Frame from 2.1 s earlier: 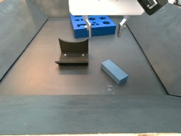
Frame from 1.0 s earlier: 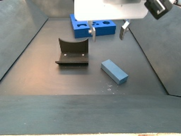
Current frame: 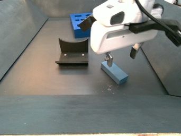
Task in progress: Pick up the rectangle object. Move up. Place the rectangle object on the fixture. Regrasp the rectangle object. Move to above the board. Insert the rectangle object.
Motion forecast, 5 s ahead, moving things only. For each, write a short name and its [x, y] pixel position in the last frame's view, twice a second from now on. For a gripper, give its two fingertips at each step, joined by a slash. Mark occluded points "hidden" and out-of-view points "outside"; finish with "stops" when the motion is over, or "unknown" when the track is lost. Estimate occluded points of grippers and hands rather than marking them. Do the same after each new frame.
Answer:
light blue rectangular block: [114, 72] [114, 72] [114, 72] [115, 72] [115, 71] [116, 70] [116, 68] [117, 65] [118, 60] [120, 51] [123, 39]
robot gripper: [110, 66]/[132, 58] [105, 67]/[127, 59] [101, 69]/[123, 60] [106, 72]/[123, 65] [111, 76]/[124, 69] [114, 76]/[124, 69] [114, 74]/[125, 67] [114, 72]/[125, 65] [115, 66]/[126, 59] [117, 57]/[129, 49] [119, 45]/[132, 37]

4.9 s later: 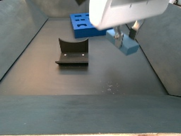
light blue rectangular block: [122, 41] [125, 27] [109, 14] [97, 7] [87, 9] [78, 16] [72, 17] [73, 24] [73, 31] [73, 39] [73, 47]
robot gripper: [119, 48]/[131, 40] [121, 32]/[135, 26] [102, 17]/[118, 15] [89, 9]/[105, 10] [79, 12]/[96, 13] [71, 19]/[87, 20] [64, 21]/[80, 21] [65, 28]/[80, 28] [66, 35]/[80, 35] [65, 41]/[81, 41] [63, 46]/[84, 46]

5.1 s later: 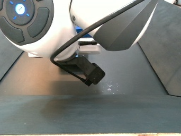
robot gripper: [62, 47]/[84, 47] [60, 41]/[86, 41] [59, 28]/[86, 28] [58, 14]/[86, 12] [58, 8]/[85, 5] [59, 7]/[84, 3] [59, 8]/[84, 3] [58, 8]/[85, 3] [57, 7]/[85, 3] [57, 7]/[85, 3] [56, 6]/[85, 3]

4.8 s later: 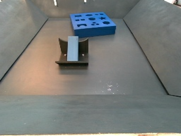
light blue rectangular block: [73, 49] [73, 49] [73, 49] [73, 49] [73, 49] [73, 49] [73, 49] [74, 48] [76, 38] [78, 22] [80, 8]
robot gripper: [56, 6]/[85, 3] [56, 5]/[85, 4] [56, 4]/[85, 4] [57, 10]/[86, 8] [60, 25]/[87, 23] [61, 40]/[86, 38] [61, 46]/[85, 45] [66, 47]/[82, 46] [70, 38]/[82, 36] [71, 22]/[85, 19] [71, 7]/[86, 5]

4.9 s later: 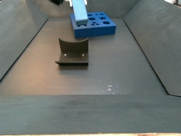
light blue rectangular block: [80, 10] [81, 1] [88, 0] [94, 0] [96, 0] [97, 0] [97, 0] [96, 0] [94, 1] [91, 2] [88, 3]
robot gripper: [71, 7]/[86, 5] outside outside outside outside outside outside outside outside [85, 2]/[95, 1] [83, 2]/[92, 1]

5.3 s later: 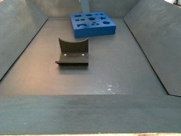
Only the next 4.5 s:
light blue rectangular block: [85, 4] [83, 1] [81, 1] [78, 1] [78, 2] [76, 3] [74, 4] [73, 6] [75, 6] [76, 6]
robot gripper: [80, 3]/[90, 1] outside outside outside outside outside [69, 4]/[78, 2] [68, 7]/[77, 6] [70, 7]/[79, 6] [71, 7]/[79, 6]

